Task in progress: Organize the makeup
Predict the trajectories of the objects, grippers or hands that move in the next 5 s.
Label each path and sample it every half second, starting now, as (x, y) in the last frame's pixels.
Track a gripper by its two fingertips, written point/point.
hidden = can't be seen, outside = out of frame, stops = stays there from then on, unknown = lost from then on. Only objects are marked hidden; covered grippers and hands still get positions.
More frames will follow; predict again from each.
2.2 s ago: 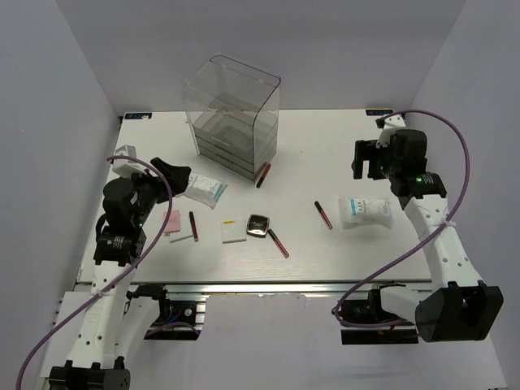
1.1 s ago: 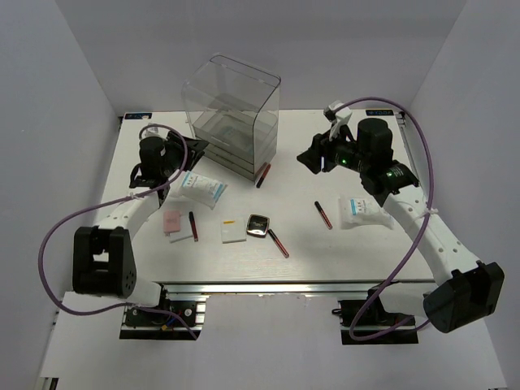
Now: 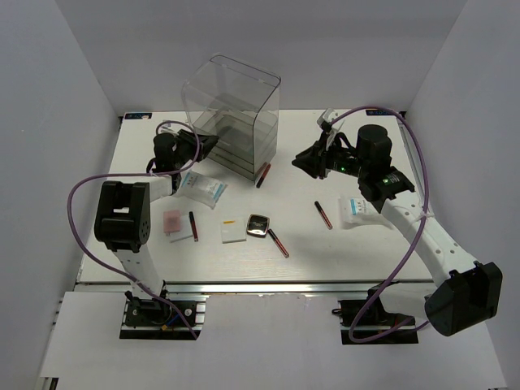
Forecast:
white cotton pad packet: (202, 188) (202, 188) (202, 188) (202, 188) (202, 188) (202, 188) (202, 188) (202, 188) (204, 187) (214, 167) (227, 144)
red lip gloss with black cap: (263, 175) (264, 176) (266, 177) (272, 179) (276, 181) (280, 181) (284, 183) stops
robot's left gripper: (217, 139)/(217, 137) (216, 137)/(216, 136) (207, 122)/(207, 121) (204, 116)/(204, 116) (203, 116)/(203, 115) (175, 126)/(179, 111) (183, 192)/(190, 178) (189, 196)/(196, 181) (196, 186)/(197, 184) (198, 162)/(199, 161) (220, 148)/(221, 147)
robot's right gripper: (292, 161)/(295, 156) (292, 161)/(295, 156) (271, 155)/(282, 145) (245, 130)/(255, 127) (241, 118)/(244, 118) (241, 114)/(242, 114) (242, 112)/(243, 112) stops

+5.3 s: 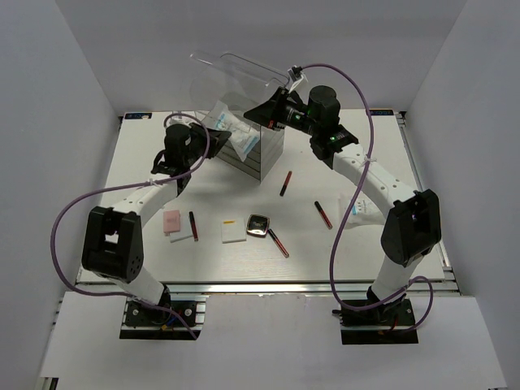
white cotton pad packet: (366, 212) (366, 212) (366, 212) (366, 212) (366, 212) (366, 212) (366, 212) (366, 212) (366, 212) (360, 208) (342, 197)
red lip gloss with black cap: (323, 214) (323, 214) (323, 214) (323, 214) (323, 214) (323, 214) (323, 214) (323, 214) (318, 223) (310, 231) (301, 239)
robot's left gripper: (228, 134)/(229, 133) (231, 129)/(235, 117) (222, 139)/(223, 137) (258, 203)/(272, 200) (300, 202)/(315, 213) (324, 193)/(337, 213) (334, 186)/(350, 195) (335, 196)/(350, 196) (343, 206)/(354, 204) (352, 211)/(352, 211) (334, 198)/(334, 198)

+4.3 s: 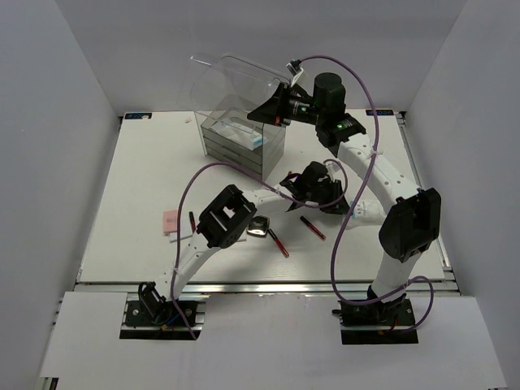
white cotton pad packet: (366, 212) (349, 201) (324, 202) (267, 185) (218, 156) (227, 137) (237, 125) (242, 123) stops
red lip gloss with black cap: (313, 227) (305, 236) (296, 244) (293, 248) stops
robot's left gripper: (349, 212)/(352, 212) (346, 204)/(346, 204) (314, 207)/(314, 207) (255, 193)/(255, 193) (210, 166)/(210, 166) (221, 143)/(221, 143) (230, 129)/(230, 129) (237, 119)/(236, 110) (231, 134)/(234, 119) (201, 198)/(213, 180) (198, 203)/(210, 184)
robot's right gripper: (248, 116)/(248, 116) (248, 116)/(248, 116) (248, 115)/(248, 115) (248, 115)/(248, 115) (249, 117)/(249, 117) (250, 119)/(250, 119) (250, 118)/(250, 119) (250, 119)/(250, 119) (250, 117)/(251, 117) (253, 129)/(256, 130) (262, 163)/(276, 160)

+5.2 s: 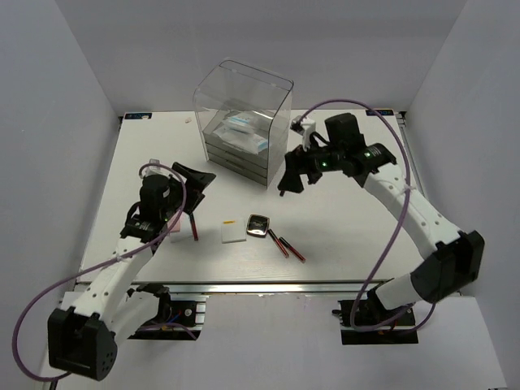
red lip gloss with black cap: (292, 249) (292, 249) (292, 249) (292, 249) (292, 249) (292, 249) (292, 249) (292, 249) hidden (294, 242) (277, 211)
robot's left gripper: (204, 193)/(214, 176) (229, 166)/(232, 159) (233, 159)/(235, 153) (235, 152)/(235, 152) (224, 170)/(224, 170) (216, 181)/(223, 169) (180, 190)/(196, 174) (173, 218)/(190, 201) (173, 223)/(190, 205) (179, 223)/(196, 207) (188, 225)/(204, 210)
robot's right gripper: (278, 186)/(292, 173) (290, 192)/(292, 187) (292, 185)/(294, 179) (292, 186)/(294, 181) (293, 190)/(296, 185) (290, 208)/(298, 196) (293, 241)/(300, 228) (294, 254)/(300, 242) (296, 254)/(300, 246) (300, 245)/(301, 244) (278, 210)/(279, 207)

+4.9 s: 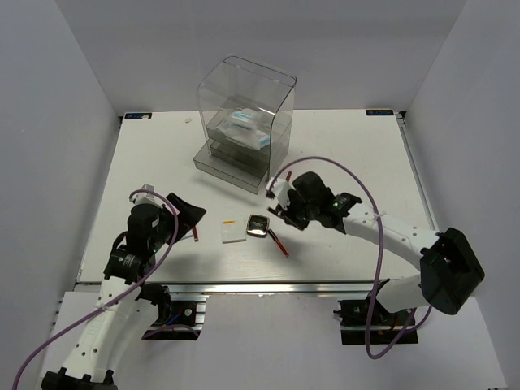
red lip gloss with black cap: (282, 217) (237, 158) (242, 177) stops
red lip gloss with black cap: (278, 243) (278, 243) (278, 243) (278, 243) hidden (278, 241) (282, 235) (287, 226) (251, 178) (244, 175) (246, 170)
robot's left gripper: (187, 225)/(204, 210) (190, 227)/(206, 214) (196, 224)/(210, 211) (193, 231)/(209, 219) (188, 233)/(206, 220) (185, 235)/(203, 221) (183, 235)/(201, 221) (183, 235)/(201, 221) (183, 231)/(202, 218) (185, 227)/(201, 217) (188, 225)/(202, 218)
robot's right gripper: (286, 221)/(287, 219) (240, 162)/(241, 160) (239, 171)/(246, 162) (268, 219)/(272, 208) (283, 250)/(292, 236) (275, 247)/(283, 236) (279, 243)/(282, 239) (288, 233)/(289, 231) (244, 175)/(246, 172) (240, 176)/(245, 166) (256, 172)/(257, 168)

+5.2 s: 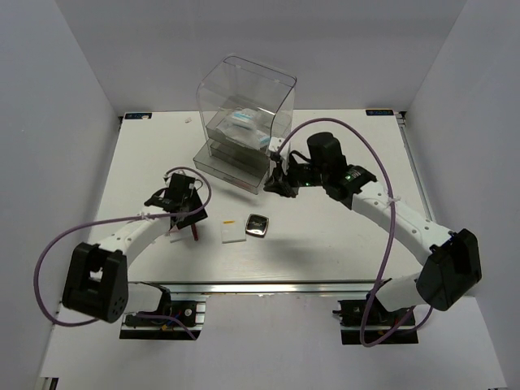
red lip gloss with black cap: (248, 168) (248, 169) (242, 180) stops
dark red lip gloss: (193, 226) (193, 226) (193, 226) (196, 226) (204, 220) (217, 199) (233, 164) (235, 164) (243, 165) (250, 164) (243, 165)
robot's left gripper: (190, 221)/(203, 216) (189, 206)/(201, 203) (187, 210)/(200, 208) (191, 213)/(199, 211) (201, 212)/(203, 211) (212, 188)/(214, 186) (224, 150)/(225, 148) (222, 147)/(226, 139) (215, 145)/(224, 133) (180, 159)/(198, 143) (167, 200)/(185, 182)
robot's right gripper: (264, 187)/(265, 184) (279, 198)/(281, 195) (283, 202)/(284, 199) (284, 200)/(285, 198) (286, 199)/(287, 197) (291, 196)/(293, 192) (293, 202)/(296, 196) (296, 202)/(300, 195) (299, 200)/(305, 194) (301, 195)/(316, 193) (290, 180)/(304, 182)

